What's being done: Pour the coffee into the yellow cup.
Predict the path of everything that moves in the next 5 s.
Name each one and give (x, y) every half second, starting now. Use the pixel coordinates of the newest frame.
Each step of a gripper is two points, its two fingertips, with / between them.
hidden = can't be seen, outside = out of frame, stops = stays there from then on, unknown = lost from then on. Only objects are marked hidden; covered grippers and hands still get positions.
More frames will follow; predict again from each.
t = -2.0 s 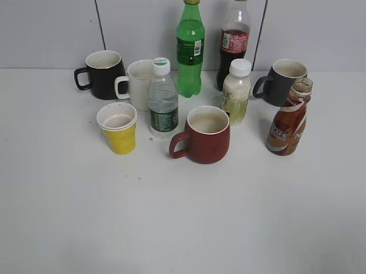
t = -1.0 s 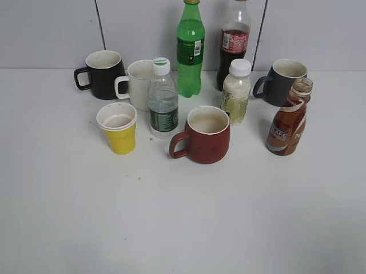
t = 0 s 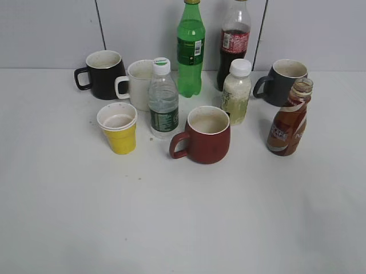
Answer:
brown Nescafe coffee bottle: (289, 119) (289, 119) (289, 119) (289, 119) (289, 118) (290, 118) (289, 117) (285, 115) stops
robot's left gripper: outside outside (3, 70)/(28, 77) (50, 125)/(74, 137) (90, 125)/(109, 142) (111, 122)/(129, 138) (124, 123)/(141, 138) (126, 121)/(137, 131) (125, 122)/(136, 131) (122, 124)/(133, 134) (126, 126)/(137, 137)
robot's right gripper: outside outside (318, 58)/(356, 47) (287, 121)/(319, 110) (279, 158)/(307, 148) (279, 152)/(308, 142) (278, 142)/(306, 132) (273, 138)/(301, 128) (273, 132)/(302, 122) (268, 115)/(296, 107) (259, 133)/(284, 127)

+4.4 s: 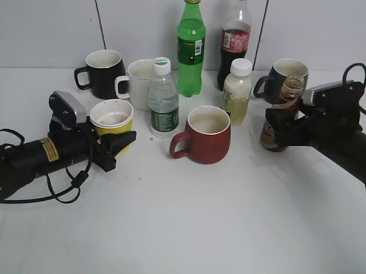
yellow paper cup: (113, 126) (115, 128) (118, 131) (129, 129) (150, 127) (170, 133) (173, 135) (175, 139) (178, 142) (179, 146) (180, 150)
brown Nescafe coffee bottle: (282, 115) (282, 115) (282, 115) (274, 95) (245, 72) (214, 77) (213, 84) (210, 87) (209, 89) (208, 91) (208, 92)
robot's left gripper: (122, 125)/(134, 134) (125, 125)/(136, 136) (127, 127)/(138, 138) (143, 130)/(153, 142) (158, 123)/(168, 136) (181, 133)/(191, 147) (185, 134)/(194, 149) (185, 139)/(194, 155) (190, 143)/(197, 159) (192, 148)/(198, 165) (192, 151)/(198, 168)
robot's right gripper: (269, 114)/(297, 106) (259, 135)/(284, 129) (261, 128)/(283, 123) (254, 114)/(275, 104) (219, 96)/(238, 75) (213, 95)/(223, 67) (216, 95)/(221, 66) (217, 92)/(219, 63) (217, 90)/(217, 61) stops

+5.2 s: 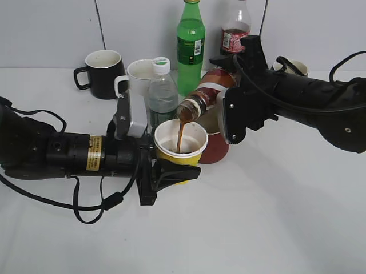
yellow paper cup: (181, 151) (181, 151) (181, 151) (181, 151) (181, 151) (181, 151) (180, 145) (156, 136) (133, 126) (110, 117) (117, 124)
brown Nescafe coffee bottle: (208, 92) (208, 93) (208, 93) (208, 93) (208, 92) (208, 91) (210, 82) (236, 88) (263, 95) (289, 101) (290, 104)
robot's left gripper: (193, 153)/(198, 171) (193, 153)/(198, 170) (193, 153)/(198, 171) (193, 153)/(198, 171) (193, 153)/(198, 171) (193, 153)/(198, 171) (192, 147)/(199, 163) (167, 127)/(175, 140) (131, 117)/(140, 128) (119, 116)/(130, 124) (126, 124)/(136, 132)
robot's right gripper: (218, 88)/(215, 61) (218, 88)/(215, 60) (218, 88)/(215, 60) (218, 87)/(215, 60) (218, 87)/(215, 60) (218, 88)/(215, 60) (214, 88)/(219, 59) (217, 69)/(239, 52) (266, 92)/(291, 86) (265, 120)/(288, 115) (264, 123)/(287, 118)

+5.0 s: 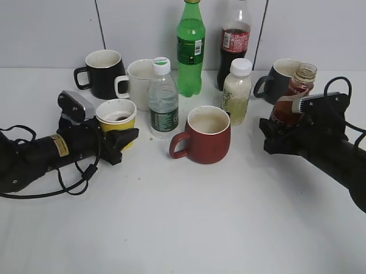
brown Nescafe coffee bottle: (290, 104) (290, 101) (280, 112) stops
robot's left gripper: (126, 124)/(136, 132) (126, 125)/(141, 137) (118, 130)/(136, 142) (109, 140)/(128, 151) (82, 140)/(104, 152) (25, 127)/(57, 129) outside outside stops
robot's right gripper: (264, 123)/(287, 118) (265, 120)/(289, 114) (257, 128)/(279, 122) (253, 135)/(281, 127) (274, 148)/(302, 142) (302, 153)/(335, 149) (339, 167)/outside outside outside stops

